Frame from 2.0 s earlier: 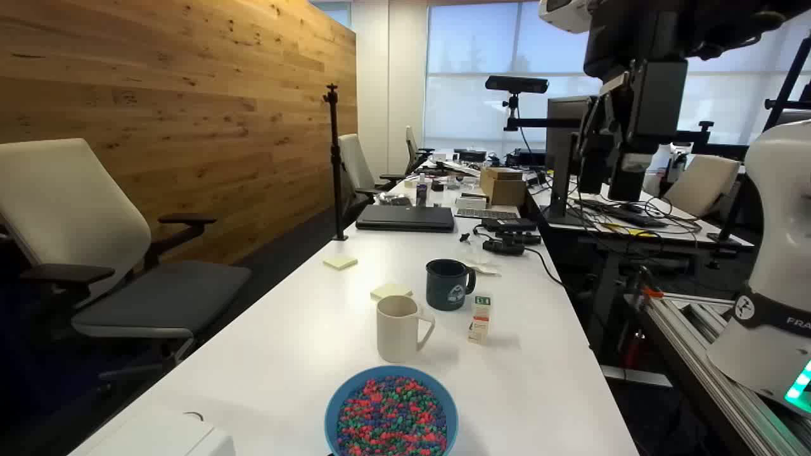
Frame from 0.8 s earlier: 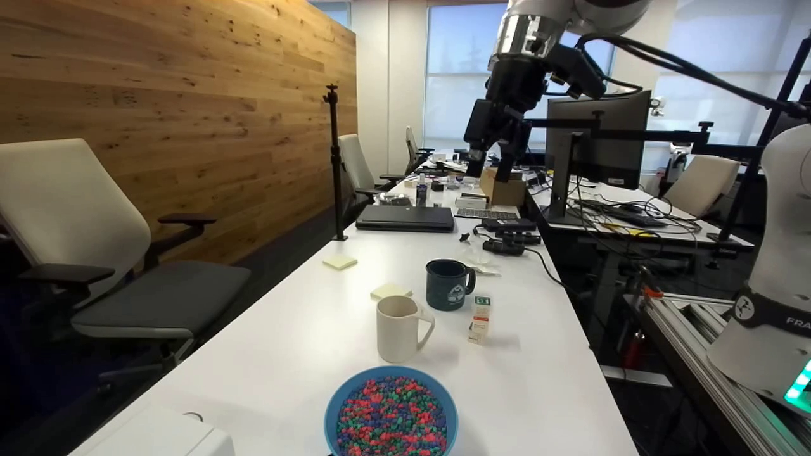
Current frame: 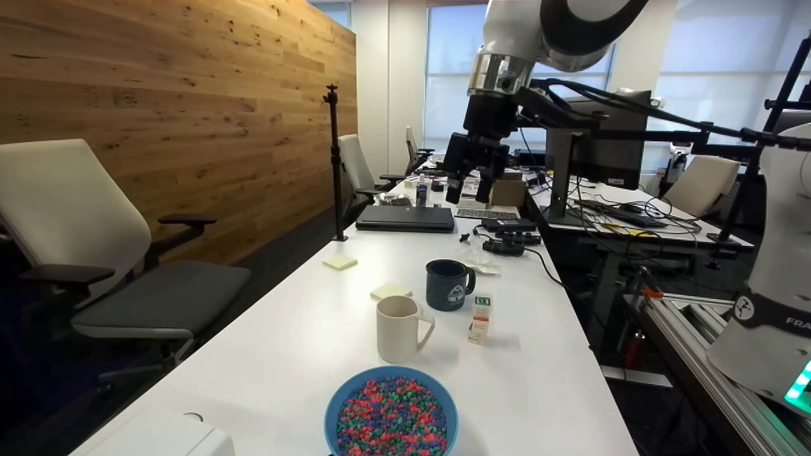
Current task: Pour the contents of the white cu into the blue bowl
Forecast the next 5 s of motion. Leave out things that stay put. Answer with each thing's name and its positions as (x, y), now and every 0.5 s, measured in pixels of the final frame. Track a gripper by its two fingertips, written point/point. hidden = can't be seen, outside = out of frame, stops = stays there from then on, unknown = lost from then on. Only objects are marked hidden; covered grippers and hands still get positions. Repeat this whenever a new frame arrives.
gripper: (479, 201)/(452, 202) (478, 219)/(468, 229) (462, 218)/(460, 233) (439, 218)/(434, 234) (431, 232)/(424, 248) (426, 243)/(417, 258) (421, 244)/(411, 259) (418, 255)/(416, 273) (395, 259)/(397, 280) (381, 273)/(387, 295) (375, 274)/(381, 296)

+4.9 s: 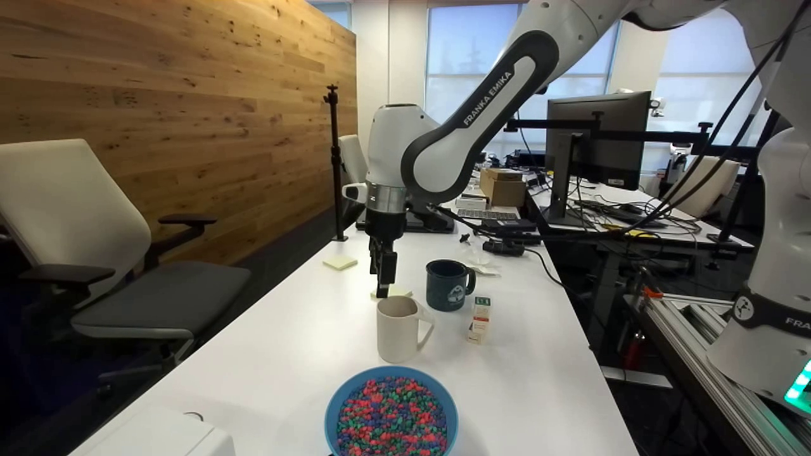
white mug: (400, 329) (400, 329) (400, 329) (399, 329) (396, 327) (393, 324) (387, 317) (374, 302) (364, 299) (357, 309) (359, 319)
gripper: (375, 274)/(381, 296) (378, 279)/(386, 302) (382, 287)/(391, 309) (384, 295)/(391, 311) (386, 303)/(388, 307) (386, 303)/(386, 304) (379, 297)/(380, 299) (363, 275)/(364, 276) (352, 274)/(353, 276) (342, 284)/(344, 287) (342, 294)/(344, 296)

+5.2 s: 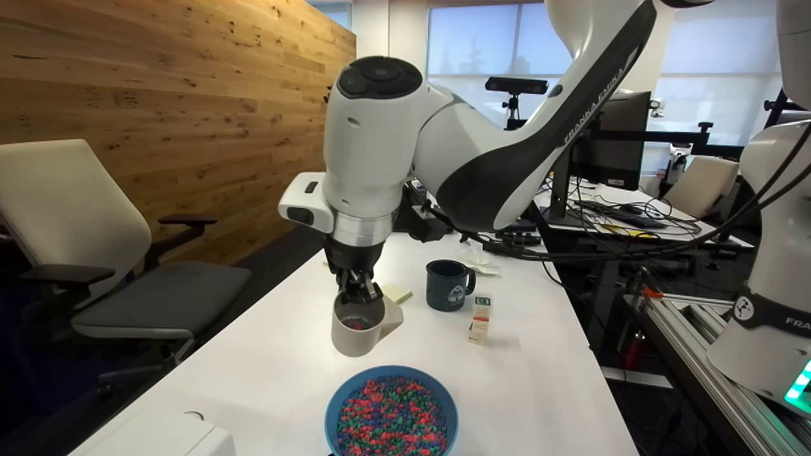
white mug: (361, 323) (356, 319) (351, 315) (348, 320) (347, 333) (342, 330) (342, 332) (343, 337) (343, 343) (339, 343) (335, 339)
gripper: (343, 296)/(345, 298) (344, 298)/(346, 301) (338, 290)/(340, 293) (331, 299)/(333, 302) (330, 308)/(332, 311) (327, 305)/(328, 308) (330, 306)/(332, 309) (331, 310)/(332, 313) (333, 320)/(335, 323) (329, 318)/(331, 321) (326, 319)/(327, 322)

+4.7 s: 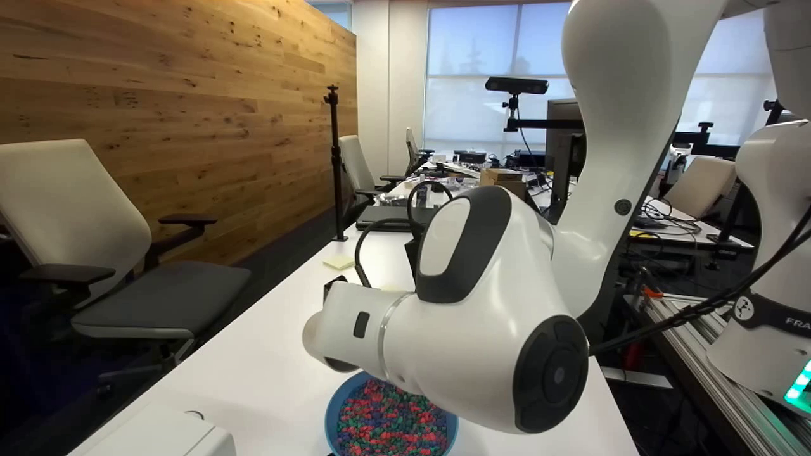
gripper: (326, 317)/(327, 320) (325, 316)/(326, 319) (329, 313)/(331, 316) (332, 312)/(332, 315) (335, 315)/(336, 319) (335, 310)/(336, 313) (340, 311)/(341, 314) (344, 315)/(345, 317) (343, 321)/(344, 324) (344, 324)/(344, 327) (348, 326)/(348, 329)

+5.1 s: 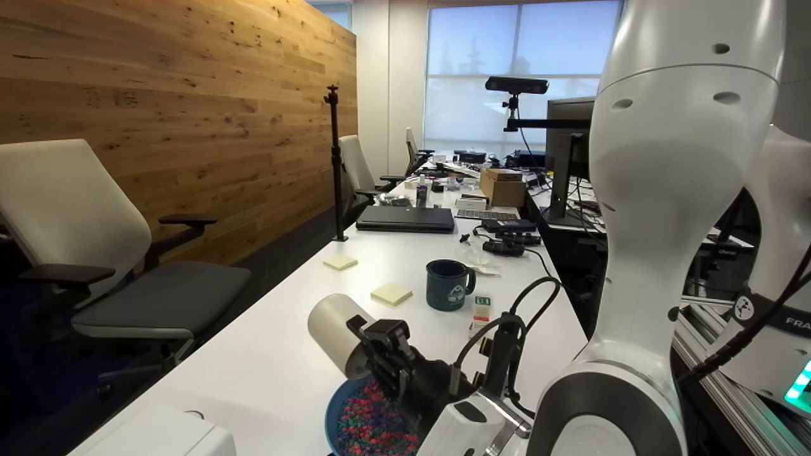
white mug: (343, 336) (348, 330) (348, 324) (348, 319) (346, 314) (341, 309) (339, 304) (322, 311) (310, 313) (310, 305) (315, 293)
gripper: (350, 324)/(350, 326) (358, 318)/(358, 321) (359, 312)/(359, 315) (360, 310)/(359, 313) (360, 305)/(359, 308) (356, 300)/(355, 302) (355, 294)/(354, 297) (340, 306)/(340, 309) (315, 290)/(314, 294) (312, 291)/(312, 295) (313, 262)/(313, 265)

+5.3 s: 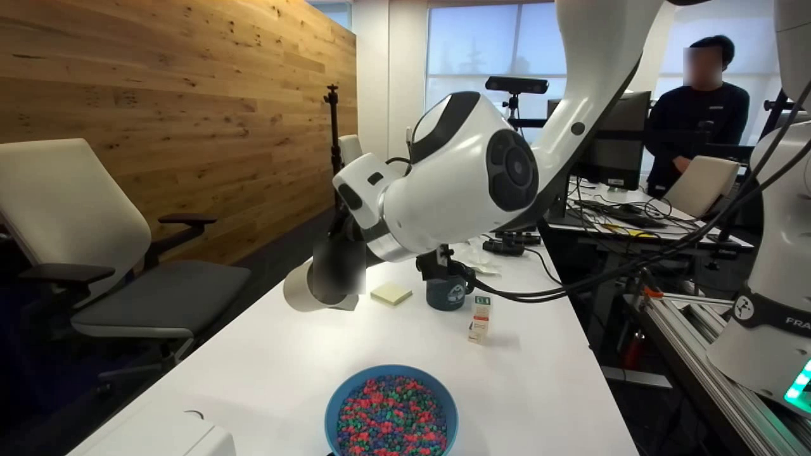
white mug: (318, 286) (341, 292) (351, 306) (363, 317) (369, 322) (371, 329) (373, 335) (372, 338) stops
gripper: (319, 259)/(319, 262) (346, 265)/(345, 268) (348, 279)/(347, 281) (367, 295)/(366, 297) (369, 298)/(368, 300) (375, 305)/(374, 307) (378, 311)/(377, 313) (375, 315)/(375, 317) stops

